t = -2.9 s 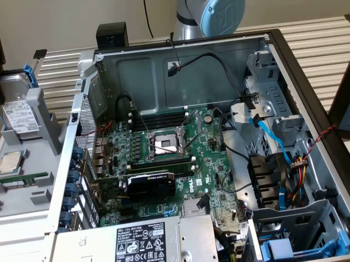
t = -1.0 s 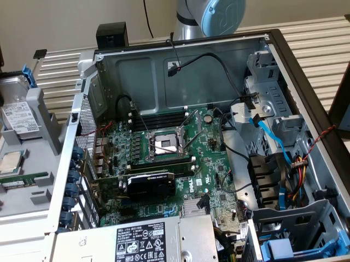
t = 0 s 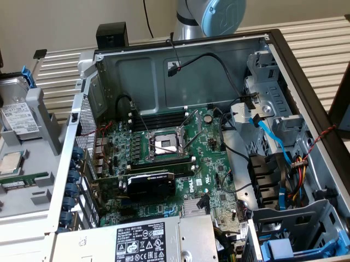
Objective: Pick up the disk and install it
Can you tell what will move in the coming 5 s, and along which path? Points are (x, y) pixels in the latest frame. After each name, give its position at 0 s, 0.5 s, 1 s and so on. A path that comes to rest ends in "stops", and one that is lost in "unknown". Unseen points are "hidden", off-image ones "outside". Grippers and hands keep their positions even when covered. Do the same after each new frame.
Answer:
hard disk in blue caddy: (15, 106) (15, 106) (15, 106) (15, 106) (14, 104) (13, 102) (12, 98) (11, 93) (9, 88) (8, 83) (6, 75)

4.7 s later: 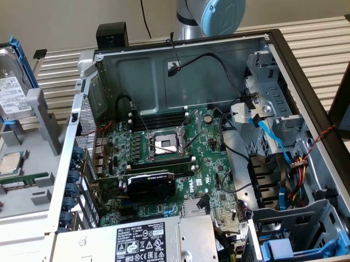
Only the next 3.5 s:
hard disk in blue caddy: (8, 81) (5, 71) (3, 59) (1, 48) (1, 38) (1, 27) (2, 17) (5, 8)

